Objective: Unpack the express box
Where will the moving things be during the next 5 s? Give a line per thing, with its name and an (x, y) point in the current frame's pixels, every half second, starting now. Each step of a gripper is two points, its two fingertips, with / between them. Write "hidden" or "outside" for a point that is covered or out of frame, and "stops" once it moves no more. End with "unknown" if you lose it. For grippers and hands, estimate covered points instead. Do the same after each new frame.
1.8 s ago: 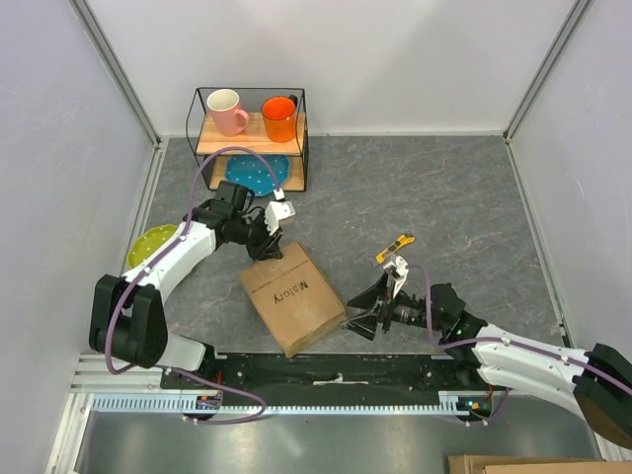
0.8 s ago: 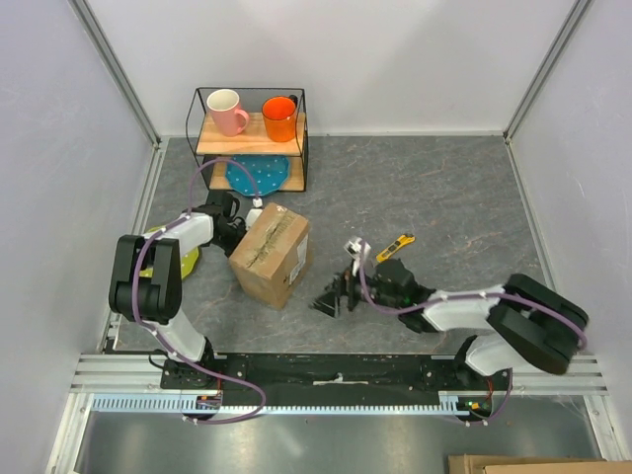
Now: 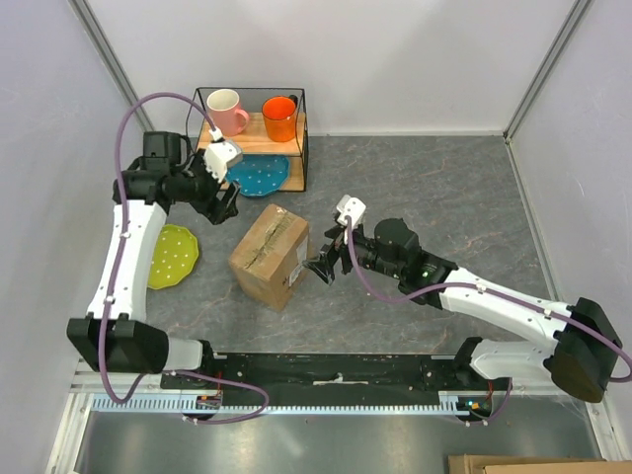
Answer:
brown cardboard box: (271, 256) (271, 256) (271, 256) (271, 256) (270, 256) (267, 258) (265, 259) (262, 259) (261, 260) (263, 263) (263, 268)
robot's left gripper: (218, 191)/(238, 212) (251, 221)/(269, 249) (248, 217)/(269, 244) (252, 215)/(273, 243) (255, 208)/(276, 238) (252, 214)/(266, 235) (242, 202)/(257, 225) (236, 204)/(250, 228) (238, 222)/(244, 230) (245, 232)/(247, 236) (238, 232)/(247, 246)
robot's right gripper: (305, 260)/(325, 233) (308, 227)/(329, 208) (296, 226)/(314, 209) (288, 231)/(302, 216) (287, 232)/(299, 220) (285, 235)/(297, 223) (286, 236)/(297, 225) (288, 240)/(299, 228) (293, 245)/(303, 233) (293, 245)/(302, 234) (283, 241)/(293, 231)

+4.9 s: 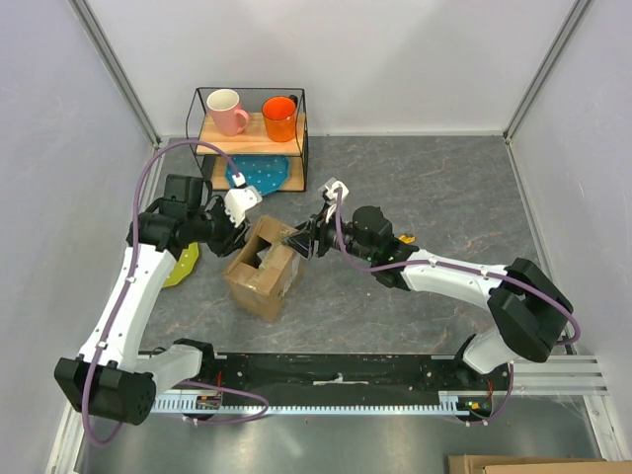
brown cardboard box: (264, 268) (256, 268) (253, 269) (254, 269) (255, 269) (261, 270) (269, 272) (274, 278) (273, 294) (272, 297) (268, 306)
robot's left gripper: (241, 234)/(248, 245) (229, 226)/(241, 240) (213, 189)/(226, 201) (238, 226)/(248, 240) (231, 237)/(244, 253) (240, 245)/(242, 248) (255, 243)/(259, 250) (270, 248)/(270, 248) (273, 273)/(273, 273) (274, 271)/(274, 271) (271, 283)/(271, 283)
robot's right gripper: (284, 241)/(294, 231) (280, 239)/(290, 231) (276, 240)/(286, 231) (275, 239)/(285, 230) (275, 239)/(285, 230) (278, 241)/(289, 232) (291, 246)/(302, 238) (305, 270)/(315, 258) (318, 303)/(323, 273) (296, 329)/(296, 296) (291, 330)/(291, 296)

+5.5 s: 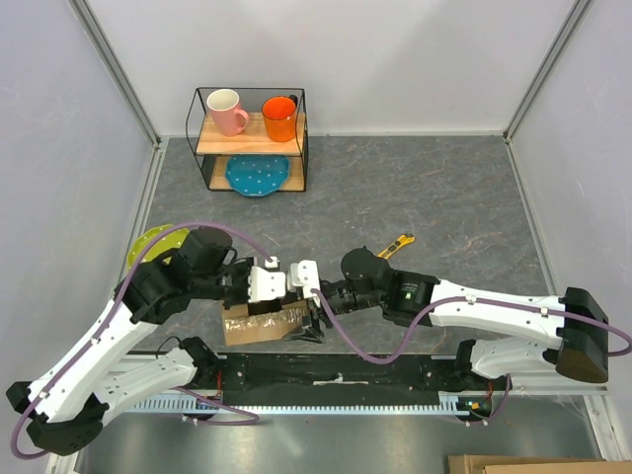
brown cardboard box: (265, 313) (260, 318) (255, 323) (250, 330) (253, 333) (261, 331) (269, 325) (276, 319) (291, 310) (304, 303) (303, 310)
robot's left gripper: (268, 289)/(268, 289) (265, 293)/(265, 293) (261, 299)/(261, 299) (261, 306)/(261, 306) (265, 310)/(265, 310) (272, 305)/(272, 305) (292, 294)/(292, 294) (302, 292)/(302, 292) (305, 277)/(305, 277) (302, 256)/(302, 256) (284, 261)/(284, 261)
robot's right gripper: (284, 335)/(281, 303) (276, 344)/(273, 314) (272, 341)/(270, 313) (264, 360)/(261, 335) (261, 363)/(259, 344) (263, 345)/(263, 345) (280, 334)/(280, 334) (288, 334)/(288, 334) (291, 320)/(291, 320) (268, 337)/(268, 337) (264, 351)/(265, 341)

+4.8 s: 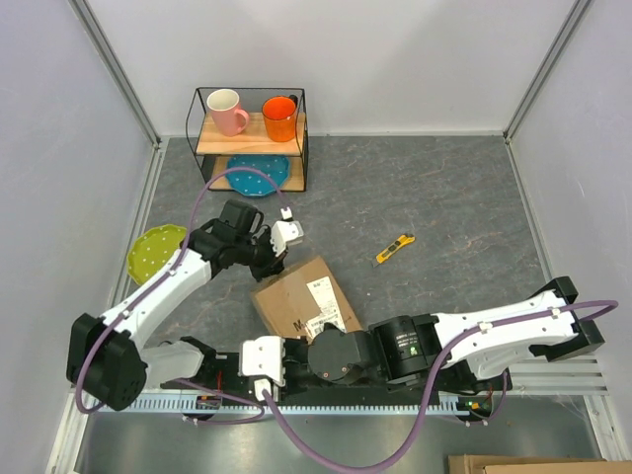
brown cardboard box: (306, 307) (295, 316) (295, 316) (295, 316) (294, 310) (291, 300) (289, 293) (286, 286) (283, 280) stops
robot's left gripper: (285, 271)/(285, 271) (286, 222)/(286, 222) (251, 238)/(251, 238) (265, 275)/(265, 275) (272, 259)/(272, 263) (282, 245)/(281, 255) (309, 251)/(305, 262) (309, 260)/(306, 269) (301, 235)/(300, 243) (283, 233)/(283, 246) (272, 237)/(273, 242)
robot's right gripper: (249, 363)/(249, 363) (313, 309)/(327, 288) (328, 321)/(331, 318) (344, 344)/(344, 344) (337, 343)/(337, 343) (332, 345)/(332, 345) (311, 316)/(328, 309) (321, 304)/(337, 297) (348, 281)/(360, 278) (388, 247)/(408, 248) (371, 250)/(373, 250)

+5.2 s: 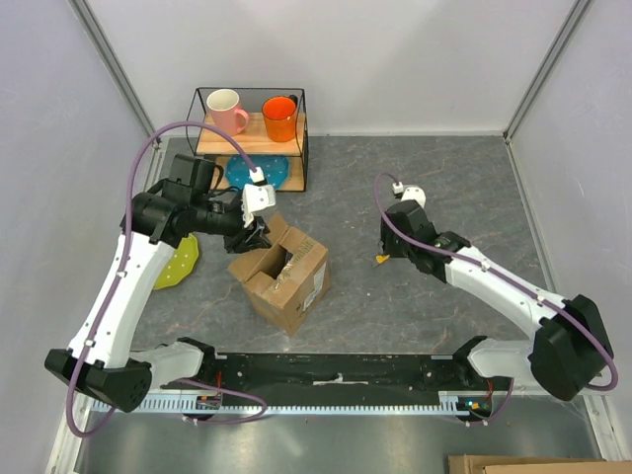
robot's left gripper: (271, 232)/(273, 244) (269, 218)/(273, 238) (266, 219)/(270, 239) (265, 219)/(270, 240) (265, 222)/(269, 242) (265, 223)/(270, 243) (263, 224)/(268, 244) (261, 225)/(266, 245) (258, 228)/(263, 248) stops
robot's right gripper: (382, 242)/(397, 242) (395, 239)/(417, 238) (388, 242)/(413, 227) (392, 263)/(412, 245) (392, 252)/(410, 232) (388, 242)/(405, 229) (387, 244)/(404, 236) (380, 257)/(403, 245) (386, 263)/(410, 252) (388, 261)/(407, 252) (389, 253)/(411, 243)

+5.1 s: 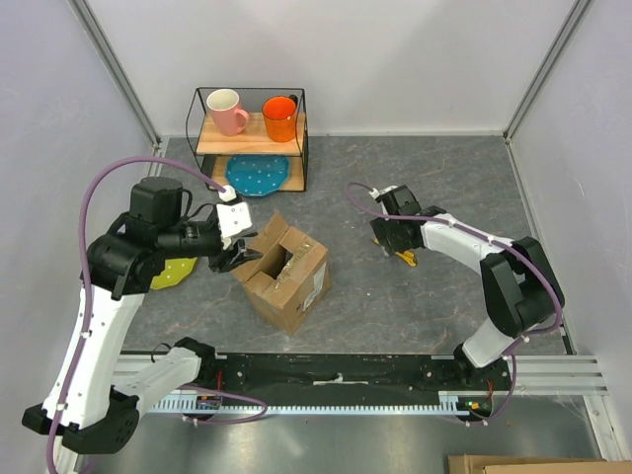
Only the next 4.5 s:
yellow utility knife: (397, 252) (398, 250) (395, 249) (368, 246) (336, 244) (314, 243) hidden hidden hidden (283, 168)
robot's left gripper: (258, 234)/(263, 253) (258, 232)/(263, 252) (257, 232)/(262, 252) (264, 227)/(269, 253) (279, 224)/(284, 257) (291, 221)/(297, 247) (297, 231)/(299, 250) (299, 241)/(299, 241) (290, 224)/(290, 224) (261, 166)/(261, 166)
robot's right gripper: (391, 250)/(414, 240) (396, 254)/(415, 246) (399, 253)/(401, 253) (378, 239)/(378, 239) (345, 237)/(346, 236) (325, 250)/(326, 250) (320, 254)/(320, 253) (316, 252)/(317, 251) (319, 262)/(348, 225) (309, 224)/(337, 193)

